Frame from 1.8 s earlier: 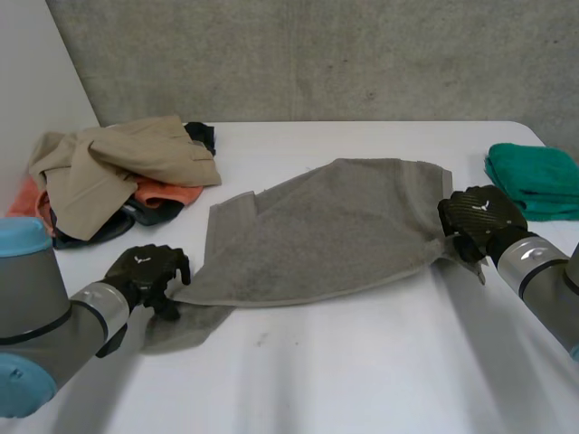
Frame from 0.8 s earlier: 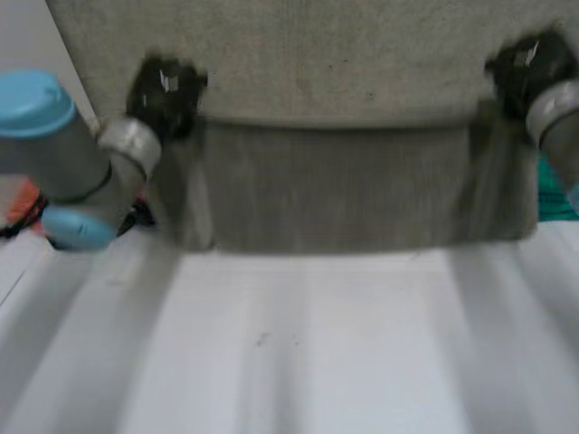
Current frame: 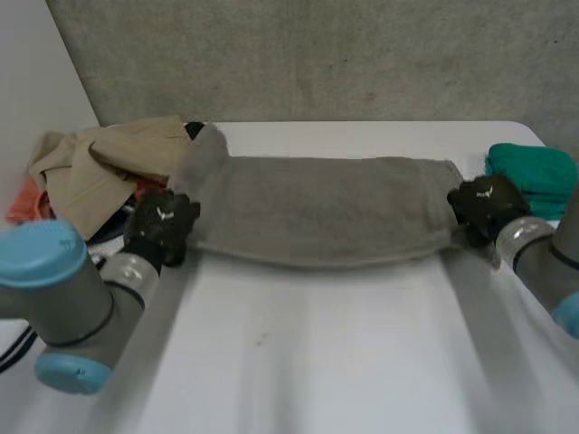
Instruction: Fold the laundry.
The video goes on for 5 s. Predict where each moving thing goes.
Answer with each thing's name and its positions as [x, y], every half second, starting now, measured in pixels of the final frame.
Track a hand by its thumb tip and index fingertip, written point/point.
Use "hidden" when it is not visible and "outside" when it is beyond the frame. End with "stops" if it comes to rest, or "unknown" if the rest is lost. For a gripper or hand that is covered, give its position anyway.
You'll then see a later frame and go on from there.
grey towel: [326, 207] [324, 210] [337, 282] [352, 271] [354, 258] [352, 258] [363, 262] [378, 266] [393, 270] [346, 273] [340, 273]
left robot hand: [178, 259]/[194, 232] [159, 269]/[172, 242] [119, 387]/[150, 349] [173, 250]/[195, 214] [193, 221]/[218, 160] [173, 228]/[197, 164] [175, 229]/[201, 156] [183, 228]/[211, 145] [191, 227]/[221, 134] [188, 244]/[219, 148] [203, 244]/[235, 146]
right robot hand: [472, 239]/[455, 215] [485, 250]/[468, 227] [554, 324]/[518, 294] [525, 253]/[500, 222] [516, 208]/[492, 143] [535, 297]/[498, 223] [537, 287]/[503, 223] [535, 252]/[506, 203] [532, 217]/[510, 183] [297, 272]/[285, 249] [398, 299]/[380, 269]

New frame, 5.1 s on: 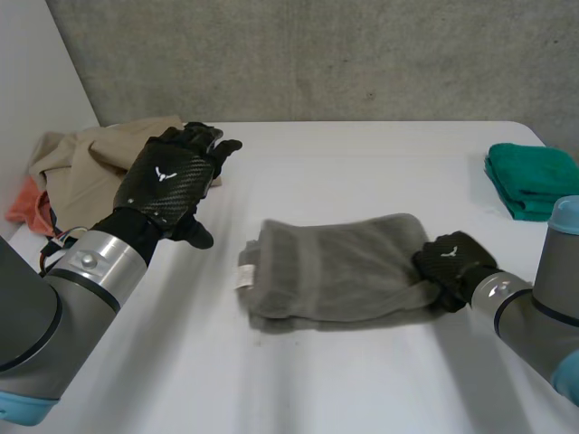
grey towel: [342, 273] [326, 280] [329, 283] [326, 284] [320, 281] [327, 253] [391, 146] [536, 155] [537, 172] stops
left robot hand: [207, 243]/[239, 145] [206, 247]/[239, 145] [310, 259]/[334, 166] [301, 311]/[317, 231] [323, 233]/[379, 138] [321, 233]/[380, 140] [312, 213]/[371, 117] [308, 224]/[365, 129] [311, 222]/[370, 126] [198, 124]/[221, 21] [133, 158]/[140, 114]
right robot hand: [438, 302]/[418, 269] [271, 307]/[254, 289] [366, 275]/[341, 189] [374, 316]/[344, 244] [362, 336]/[324, 256] [363, 290]/[335, 228] [412, 156]/[398, 113] [570, 167]/[573, 125] outside [505, 122]/[473, 27] [467, 214]/[430, 131]

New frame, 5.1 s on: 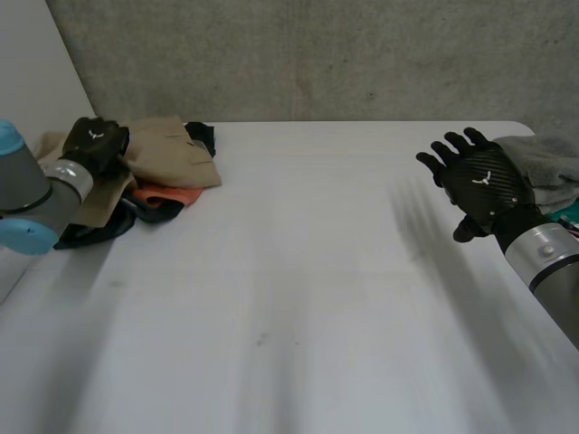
khaki shorts: [121, 165] [158, 188] [195, 212] [233, 226] [283, 222] [353, 280] [355, 278] [357, 276] [386, 250] [433, 207] [412, 219]
left robot hand: [122, 172]/[127, 143] [131, 195]/[141, 156] [140, 218]/[155, 170] [170, 210]/[188, 159] [278, 142]/[301, 97] [357, 274]/[414, 202] [346, 269]/[394, 192] [335, 264]/[374, 182] [304, 245]/[331, 158] [261, 217]/[274, 125] [269, 267]/[280, 178]
right robot hand: [458, 237]/[419, 156] [458, 249]/[420, 169] [458, 260]/[421, 181] [460, 269]/[424, 190] [471, 261]/[438, 182] [483, 237]/[453, 161] [462, 219]/[434, 165] [441, 201]/[416, 168] [438, 155]/[415, 124] [448, 88]/[428, 48] [423, 115]/[405, 75]

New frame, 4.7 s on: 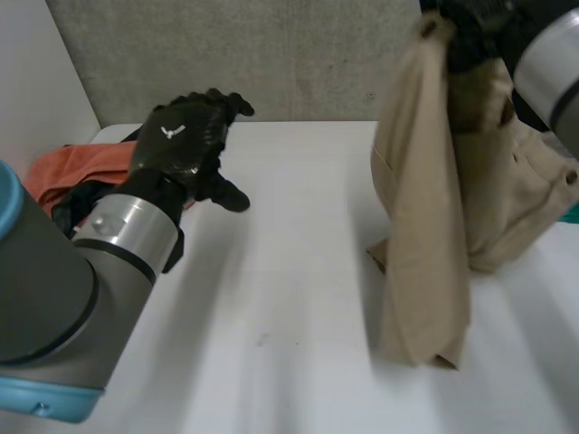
khaki shorts: [452, 190] [384, 238] [363, 259] [318, 177] [301, 181] [317, 240] [319, 240] [320, 240] [319, 229] [314, 181] [327, 145]
left robot hand: [243, 206]/[251, 112] [285, 307]/[300, 221] [297, 316]/[309, 259] outside outside [242, 188]/[245, 131] [238, 242]/[248, 186] [234, 297]/[250, 241] [218, 294]/[237, 246] [182, 175]/[201, 143] [195, 84]/[209, 50]
right robot hand: [452, 61]/[432, 18] [404, 151]/[387, 114] [405, 200]/[390, 166] [501, 100]/[482, 73] [487, 90]/[467, 61] [418, 174]/[400, 136] [420, 224]/[399, 183] [423, 275]/[397, 230] [429, 280]/[404, 241] [477, 164]/[453, 133] [487, 82]/[471, 47]

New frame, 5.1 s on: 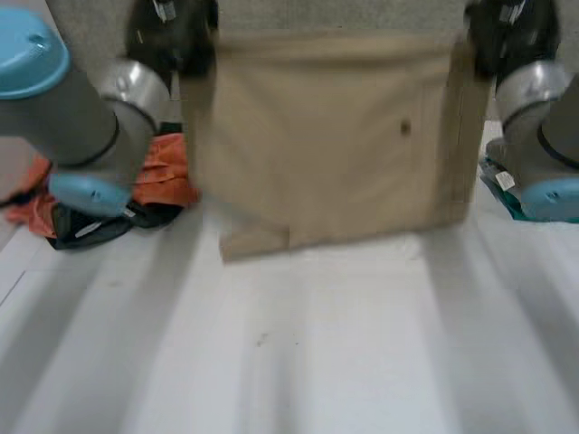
khaki shorts: [330, 140] [312, 127] [340, 234] [363, 275] [366, 264] [367, 268] [368, 284] [358, 276] [361, 251] [361, 252] [368, 253]
left robot hand: [201, 71]/[213, 36] [214, 134]/[227, 98] [237, 329]/[261, 293] [235, 401]/[268, 351] [222, 373]/[249, 317] [235, 345]/[252, 308] [216, 350]/[237, 320] [266, 228]/[286, 188] [278, 184]/[303, 113] [270, 206]/[293, 124] [254, 209]/[277, 118]
right robot hand: [484, 72]/[470, 36] [443, 111]/[431, 80] [466, 284]/[438, 255] [505, 324]/[471, 292] [497, 281]/[476, 254] [505, 291]/[481, 266] [540, 307]/[509, 282] [514, 252]/[490, 217] [488, 235]/[470, 170] [467, 295]/[445, 243] [398, 255]/[371, 222]

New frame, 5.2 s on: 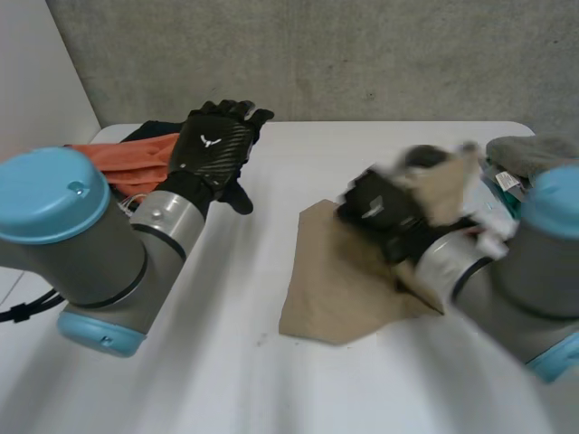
khaki shorts: [371, 253] [361, 263] [352, 273] [348, 275] [348, 273] [373, 217] [506, 118] [545, 141] [545, 152] stops
left robot hand: [247, 210]/[271, 115] [271, 249]/[291, 165] [296, 289]/[312, 215] [315, 250]/[347, 168] [341, 220]/[398, 125] [349, 211]/[417, 110] [343, 182]/[412, 67] [341, 195]/[409, 84] [366, 194]/[448, 67] [156, 144]/[183, 48] [97, 164]/[107, 126]
right robot hand: [371, 240]/[342, 214] [383, 260]/[351, 220] [394, 280]/[360, 225] [418, 278]/[384, 203] [400, 300]/[364, 219] [397, 234]/[376, 176] outside outside outside [474, 175]/[444, 80] [457, 253]/[422, 169]

